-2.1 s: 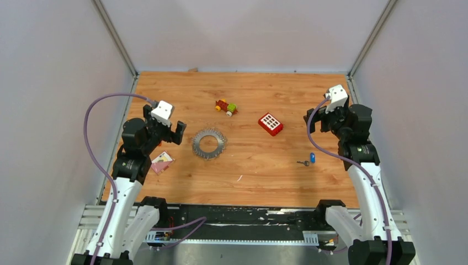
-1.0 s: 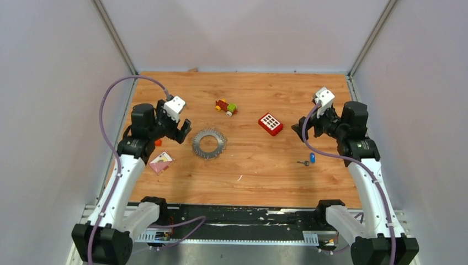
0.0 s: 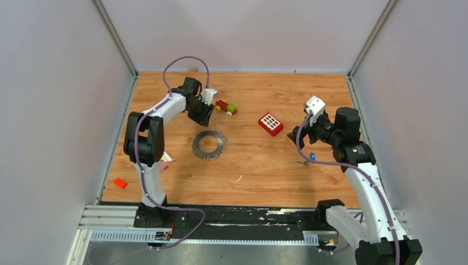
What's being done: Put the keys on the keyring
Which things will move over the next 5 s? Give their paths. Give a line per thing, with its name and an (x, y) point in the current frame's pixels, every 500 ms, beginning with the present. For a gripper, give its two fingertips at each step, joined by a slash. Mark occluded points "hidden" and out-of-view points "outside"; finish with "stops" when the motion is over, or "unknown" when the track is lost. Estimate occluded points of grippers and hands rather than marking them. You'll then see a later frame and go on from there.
large metal keyring disc: (209, 144) (209, 144) (209, 144) (209, 144) (209, 145) (210, 147) (210, 147) (210, 147) (210, 147) (213, 149) (216, 151)
robot's left gripper: (201, 122)/(208, 126) (212, 125)/(218, 131) (226, 131)/(229, 138) (224, 135)/(227, 142) (224, 139)/(226, 143) (226, 141)/(226, 142) (228, 141)/(228, 142) (228, 139)/(229, 144) (228, 144)/(229, 149) (228, 147)/(228, 147) (232, 144)/(232, 144)
robot's right gripper: (288, 134)/(304, 118) (286, 135)/(303, 119) (287, 136)/(303, 120) (286, 136)/(302, 120) (286, 137)/(302, 121) (286, 138)/(301, 121) (286, 138)/(301, 122) (285, 139)/(300, 123) (284, 141)/(299, 124) (284, 142)/(298, 125) (282, 143)/(296, 127)

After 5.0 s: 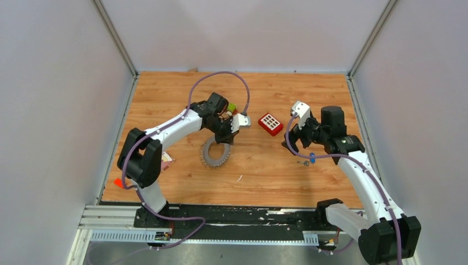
large metal keyring disc: (216, 151) (219, 155) (219, 155) (219, 155) (219, 155) (221, 156) (225, 158) (230, 162) stops
robot's left gripper: (233, 144)/(233, 144) (235, 146)/(236, 152) (234, 148)/(235, 151) (235, 154)/(235, 156) (236, 155)/(236, 155) (237, 154)/(237, 154) (239, 152)/(239, 152) (241, 150)/(241, 150) (240, 158)/(240, 160) (240, 172)/(239, 174) (238, 173)/(238, 173)
robot's right gripper: (282, 144)/(295, 127) (281, 144)/(295, 128) (282, 144)/(295, 128) (282, 144)/(295, 128) (282, 144)/(295, 128) (280, 145)/(292, 128) (267, 148)/(275, 127) (255, 152)/(257, 135) (267, 155)/(270, 139) (273, 160)/(278, 144) (273, 160)/(278, 144)

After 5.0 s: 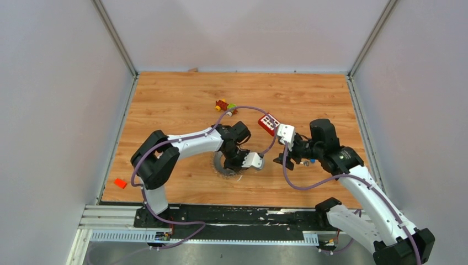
large metal keyring disc: (231, 161) (241, 159) (253, 165) (252, 164) (246, 162) (246, 162) (248, 163) (248, 163) (249, 162) (252, 169) (253, 178)
robot's left gripper: (238, 173)/(238, 173) (243, 158)/(243, 158) (250, 153)/(250, 153) (251, 154)/(251, 154) (251, 154)/(251, 154) (251, 154)/(251, 154) (250, 155)/(250, 155) (250, 155)/(250, 156) (249, 152)/(249, 157) (249, 150)/(249, 154) (250, 150)/(249, 153)
robot's right gripper: (273, 160)/(278, 144) (267, 157)/(269, 141) (256, 156)/(255, 145) (252, 154)/(252, 147) (252, 152)/(252, 149) (251, 153)/(251, 151) (250, 155)/(250, 153) (251, 154)/(251, 154) (252, 153)/(252, 153) (253, 153)/(253, 152) (257, 149)/(257, 148)

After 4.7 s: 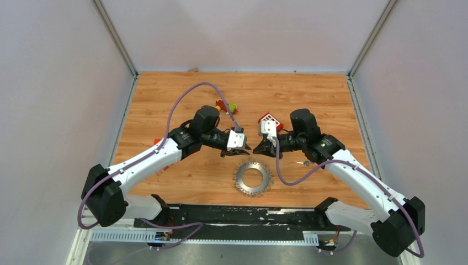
robot's left gripper: (251, 151)/(250, 154) (244, 156)/(243, 160) (244, 185)/(241, 189) (267, 186)/(264, 189) (267, 190)/(264, 193) (267, 191)/(264, 194) (268, 191)/(265, 195) (264, 194)/(261, 197) (260, 194)/(258, 196) (260, 192)/(260, 192) (255, 166)/(255, 166)
robot's right gripper: (253, 152)/(253, 151) (264, 150)/(264, 147) (276, 154)/(278, 146) (291, 141)/(297, 134) (293, 140)/(298, 134) (292, 141)/(298, 135) (291, 142)/(297, 136) (291, 143)/(296, 137) (290, 145)/(296, 139) (289, 147)/(293, 141) (278, 156)/(281, 143)

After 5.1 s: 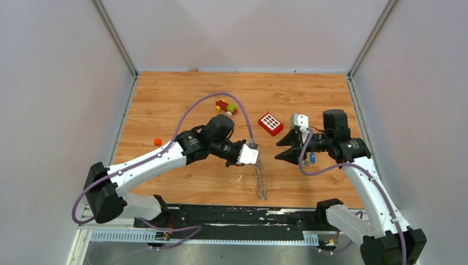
large metal keyring disc: (260, 179) (253, 175) (247, 174) (255, 176) (255, 176) (253, 175) (251, 175) (250, 172) (255, 175) (254, 168) (253, 170)
robot's right gripper: (275, 157)/(275, 145) (261, 164)/(260, 156) (258, 167)/(257, 161) (258, 167)/(257, 162) (257, 169)/(256, 163) (257, 165)/(256, 161) (256, 166)/(256, 161) (259, 167)/(258, 158) (256, 164)/(256, 159) (255, 161)/(255, 160) (256, 159)/(256, 158)

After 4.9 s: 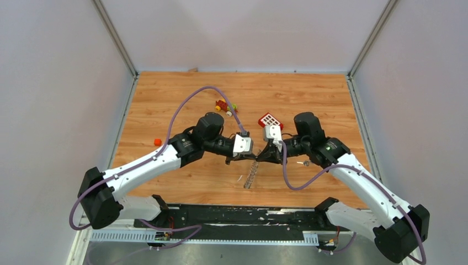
large metal keyring disc: (253, 170) (254, 169) (254, 166) (253, 162) stops
robot's left gripper: (255, 158)/(255, 158) (249, 153)/(248, 160) (252, 157)/(251, 161) (249, 152)/(249, 155) (251, 149)/(250, 152) (251, 149)/(250, 152) (251, 148)/(251, 150) (252, 150)/(252, 150) stops
robot's right gripper: (256, 159)/(256, 158) (256, 161)/(256, 160) (254, 156)/(254, 155) (251, 152)/(251, 151) (251, 151)/(251, 150) (251, 150)/(251, 150) (251, 150)/(251, 150) (252, 151)/(252, 150) (260, 150)/(261, 138) (260, 153)/(259, 145) (258, 155)/(258, 149)

